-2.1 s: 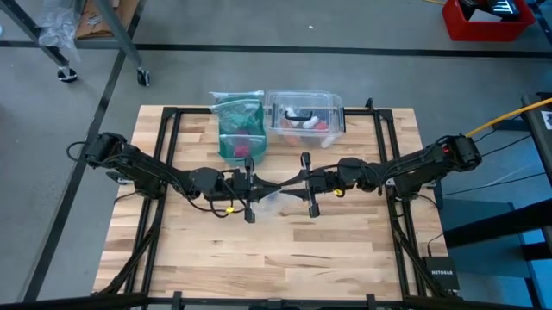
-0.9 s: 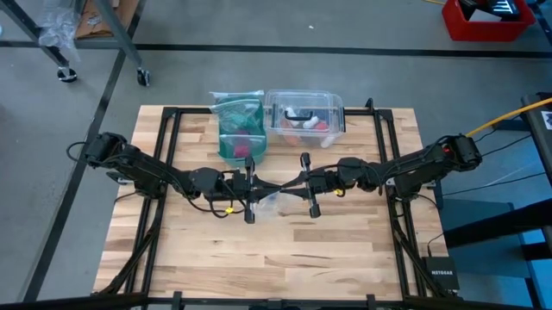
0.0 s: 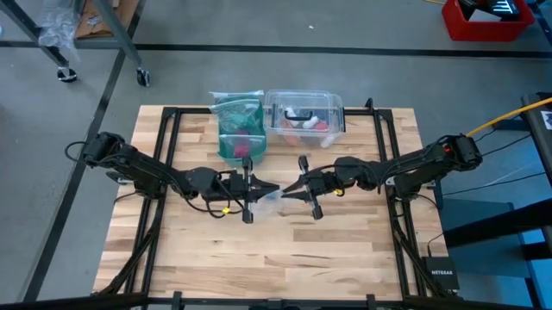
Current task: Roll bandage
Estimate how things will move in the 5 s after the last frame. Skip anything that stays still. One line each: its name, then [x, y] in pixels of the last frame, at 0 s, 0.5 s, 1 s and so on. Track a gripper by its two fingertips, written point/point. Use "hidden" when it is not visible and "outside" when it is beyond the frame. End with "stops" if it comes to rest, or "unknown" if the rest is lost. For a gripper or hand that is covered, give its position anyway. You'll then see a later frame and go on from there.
clear plastic bag: [270, 202] [279, 213] [273, 207] [268, 202] [268, 202] [268, 202] [267, 201] stops
robot's left gripper: [279, 185]/[279, 185] [274, 179]/[274, 179] [275, 189]/[275, 197] [276, 184]/[276, 195] [279, 187]/[279, 194] [279, 189]/[279, 190] [278, 186]/[278, 186] [277, 183]/[277, 183] [271, 179]/[271, 179] stops
robot's right gripper: [282, 199]/[281, 196] [285, 204]/[284, 202] [281, 198]/[281, 196] [281, 195]/[280, 192] [281, 195]/[280, 192] [280, 194]/[280, 192] [281, 196]/[280, 193] [281, 197]/[281, 195] [283, 201]/[282, 198] [285, 205]/[284, 203] [290, 208]/[290, 206]

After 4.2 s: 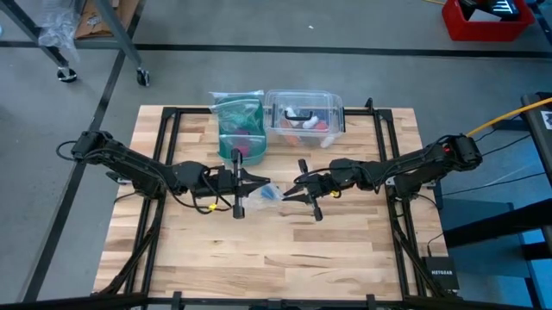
clear plastic bag: [263, 196] [263, 199] [263, 202] [263, 205] [265, 207] [266, 209] [266, 210] [265, 210] stops
robot's left gripper: [269, 178]/[269, 178] [269, 180]/[269, 180] [267, 180]/[267, 180] [267, 189]/[266, 197] [270, 191]/[270, 198] [270, 195]/[270, 202] [268, 203]/[267, 210] [269, 201]/[268, 207] [270, 196]/[270, 203] [270, 199]/[270, 199] [270, 195]/[270, 195]
robot's right gripper: [283, 202]/[283, 200] [286, 206]/[285, 204] [289, 207]/[288, 205] [285, 198]/[285, 196] [285, 200]/[285, 198] [289, 212]/[288, 210] [289, 213]/[288, 211] [287, 210]/[286, 208] [286, 208]/[285, 206] stops

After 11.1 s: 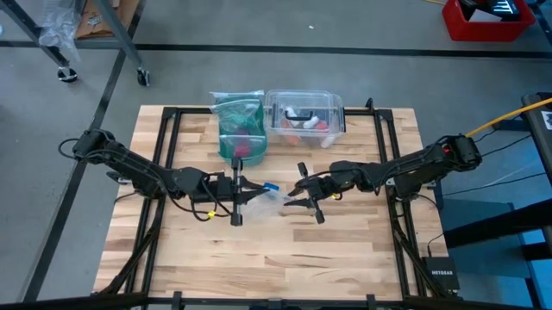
clear plastic bag: [265, 203] [263, 205] [263, 214] [264, 210] [264, 207] stops
robot's left gripper: [269, 189]/[269, 189] [270, 192]/[270, 192] [268, 207]/[268, 207] [271, 199]/[271, 199] [271, 198]/[271, 198] [272, 196]/[272, 196] [271, 198]/[271, 198] [271, 200]/[271, 200] [271, 199]/[271, 199] [271, 197]/[271, 197] [272, 193]/[272, 193]

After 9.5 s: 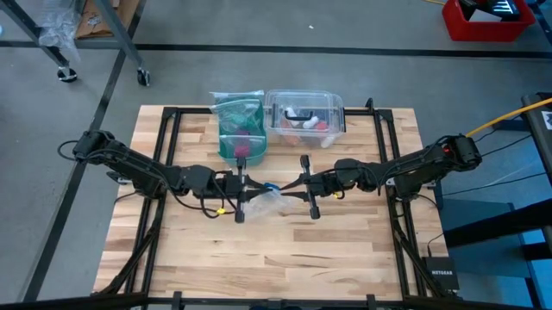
clear plastic bag: [267, 203] [266, 202] [264, 207] [262, 209] [261, 206] [261, 206] [260, 208] [262, 207] [270, 198] [279, 187] [288, 175]
robot's left gripper: [273, 189]/[273, 189] [273, 184]/[273, 184] [278, 193]/[278, 193] [278, 189]/[278, 189] [277, 181]/[277, 181] [277, 178]/[277, 178] [276, 181]/[276, 181] [275, 182]/[275, 182] [276, 187]/[276, 187] [268, 184]/[269, 189] [257, 184]/[262, 189]
robot's right gripper: [280, 194]/[280, 190] [281, 198]/[280, 194] [276, 207]/[275, 204] [279, 214]/[277, 210] [279, 213]/[277, 210] [279, 214]/[277, 210] [278, 213]/[277, 211] [278, 210]/[278, 210] [287, 194]/[287, 194] [306, 173]/[306, 173] [314, 165]/[314, 165]

